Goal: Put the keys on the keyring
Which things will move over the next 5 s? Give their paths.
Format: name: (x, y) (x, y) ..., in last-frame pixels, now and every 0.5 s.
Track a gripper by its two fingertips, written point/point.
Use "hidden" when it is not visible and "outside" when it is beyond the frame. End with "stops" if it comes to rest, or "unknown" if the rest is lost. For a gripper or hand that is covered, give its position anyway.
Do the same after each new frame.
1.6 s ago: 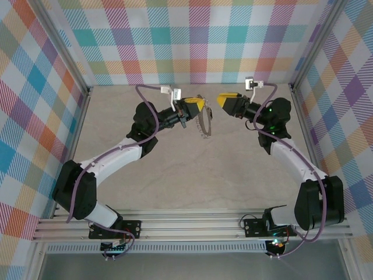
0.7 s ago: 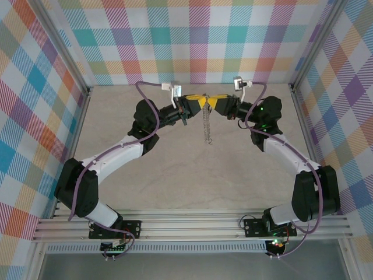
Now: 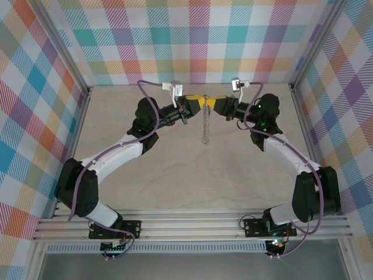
large metal keyring with small rings: (206, 120) (203, 122) (201, 124) (202, 126) (203, 125) (202, 123) stops
robot's left gripper: (203, 98)/(203, 98) (179, 82)/(187, 86) (177, 84)/(183, 89) (187, 87)/(189, 91) (197, 102)/(199, 106) (203, 103)/(205, 105) (203, 102)/(204, 105) (197, 96)/(199, 101) (198, 97)/(200, 101) (201, 98)/(203, 101) (203, 99)/(204, 102)
robot's right gripper: (208, 101)/(208, 101) (207, 105)/(207, 105) (207, 103)/(207, 103) (205, 108)/(205, 108) (204, 108)/(205, 108) (206, 105)/(206, 105) stops

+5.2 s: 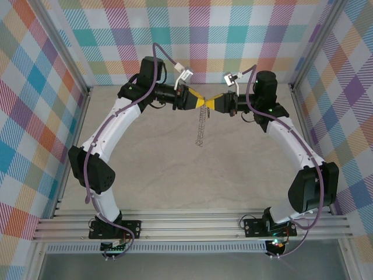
large metal keyring with small rings: (202, 122) (203, 122) (203, 123) (208, 117) (205, 107) (205, 108) (205, 110) (196, 108) (203, 110) (201, 105) (202, 105)
black-headed key: (209, 113) (209, 113) (209, 114) (211, 103) (210, 93) (212, 93) (213, 93) (205, 98) (206, 97) (206, 93) (207, 93)
robot's left gripper: (203, 100)/(204, 103) (204, 101)/(205, 102) (205, 103)/(205, 103) (207, 98)/(207, 98) (205, 84)/(205, 84) (209, 86)/(209, 86) (209, 86)/(209, 86) (207, 87)/(207, 87) (205, 86)/(205, 86) (202, 81)/(202, 81) (203, 81)/(203, 81)
robot's right gripper: (207, 104)/(207, 104) (207, 104)/(207, 104) (207, 104)/(207, 104) (219, 101)/(222, 99) (218, 100)/(222, 98) (210, 98)/(214, 94) (207, 100)/(207, 100) (199, 108)/(199, 108) (201, 113)/(204, 109) (212, 95)/(216, 91) (210, 78)/(212, 76)

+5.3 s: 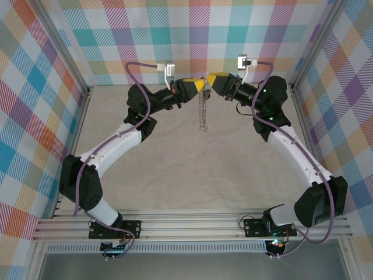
large metal keyring with small rings: (203, 105) (203, 106) (204, 107) (203, 110) (208, 112) (209, 114) (206, 116) (205, 115) (206, 116) (207, 113) (206, 110)
black-headed key: (207, 93) (208, 96) (208, 96) (206, 99) (209, 100) (211, 102) (210, 104) (210, 105) (211, 104) (212, 101) (212, 95)
robot's left gripper: (204, 82)/(204, 82) (205, 83)/(205, 83) (206, 83)/(206, 83) (206, 83)/(206, 84) (203, 84)/(206, 90) (202, 88)/(203, 94) (204, 93)/(205, 97) (206, 92)/(207, 96) (209, 95)/(209, 95) (209, 96)/(209, 96) (208, 89)/(208, 89)
robot's right gripper: (208, 76)/(209, 75) (207, 83)/(208, 82) (208, 84)/(208, 84) (209, 85)/(209, 85) (212, 89)/(212, 89) (211, 92)/(211, 92) (210, 94)/(210, 94) (210, 95)/(210, 95) (211, 95)/(211, 95) (223, 98)/(226, 95) (217, 103)/(222, 100)

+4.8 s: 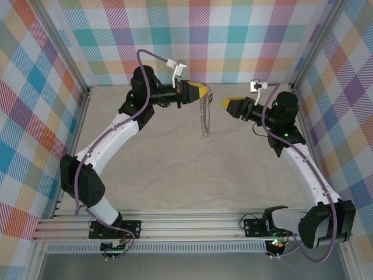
large metal keyring with small rings: (206, 110) (207, 110) (205, 110) (203, 110) (202, 109) (202, 109) (200, 108) stops
black-headed key: (210, 98) (214, 92) (212, 95) (209, 98) (207, 100) (205, 100) (202, 98) stops
robot's left gripper: (207, 90)/(207, 90) (210, 90)/(210, 90) (209, 88)/(209, 88) (207, 88)/(207, 88) (207, 90)/(207, 90) (203, 86)/(203, 86) (200, 87)/(200, 87) stops
robot's right gripper: (223, 101)/(228, 100) (211, 103)/(215, 99) (212, 102)/(212, 101) (207, 106)/(207, 105) (203, 109)/(203, 108) (216, 105)/(221, 102) (214, 90)/(216, 90) (208, 83)/(209, 83) (205, 85)/(206, 85) (203, 85)/(205, 84) (201, 86)/(202, 86)

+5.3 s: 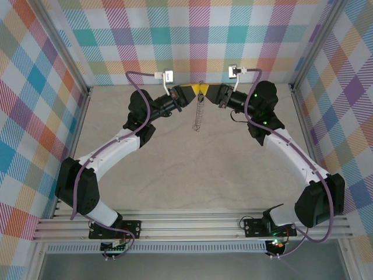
large metal keyring with small rings: (199, 106) (199, 107) (199, 109) (198, 109) (198, 109) (199, 109) (208, 112) (203, 117) (202, 120) (204, 119) (204, 118)
black-headed key: (200, 97) (201, 98) (201, 99) (200, 100) (200, 100) (201, 102) (206, 105) (206, 110) stops
robot's left gripper: (199, 86)/(200, 86) (199, 87)/(199, 87) (199, 87)/(199, 87) (200, 87)/(200, 87) (199, 86)/(199, 86) (191, 86)/(196, 89) (193, 78)/(197, 85) (199, 91)/(201, 95) (202, 94)/(203, 98) (206, 97)/(207, 99) (205, 100)/(205, 101)
robot's right gripper: (201, 87)/(203, 86) (205, 86)/(207, 85) (203, 88)/(205, 87) (201, 87)/(202, 87) (201, 86)/(201, 86) (206, 89)/(206, 89) (209, 93)/(209, 93) (208, 98)/(208, 98) stops

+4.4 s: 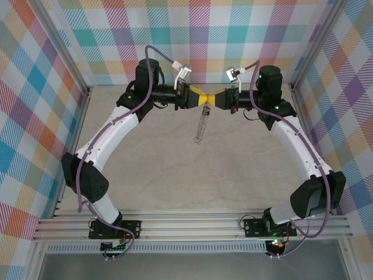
large metal keyring with small rings: (203, 119) (204, 118) (205, 118) (205, 117) (203, 114) (201, 110) (200, 108) (203, 109) (205, 111) (206, 113) (207, 115)
black-headed key: (206, 111) (206, 110) (206, 109) (206, 108) (204, 107) (203, 105) (201, 104) (202, 103) (204, 102) (208, 103) (211, 105)
robot's left gripper: (206, 97)/(207, 99) (205, 99)/(206, 101) (205, 99)/(205, 99) (205, 94)/(205, 94) (203, 86)/(203, 86) (205, 86)/(205, 86) (205, 86)/(205, 86) (202, 87)/(203, 87) (202, 88)/(202, 88) (205, 92)/(205, 92) (205, 94)/(205, 94)
robot's right gripper: (208, 99)/(208, 99) (207, 99)/(207, 99) (207, 99)/(207, 99) (219, 97)/(223, 94) (214, 106)/(218, 103) (206, 101)/(210, 97) (203, 101)/(203, 101) (205, 100)/(205, 100) (206, 97)/(207, 97) (211, 97)/(211, 97) (212, 103)/(212, 103)

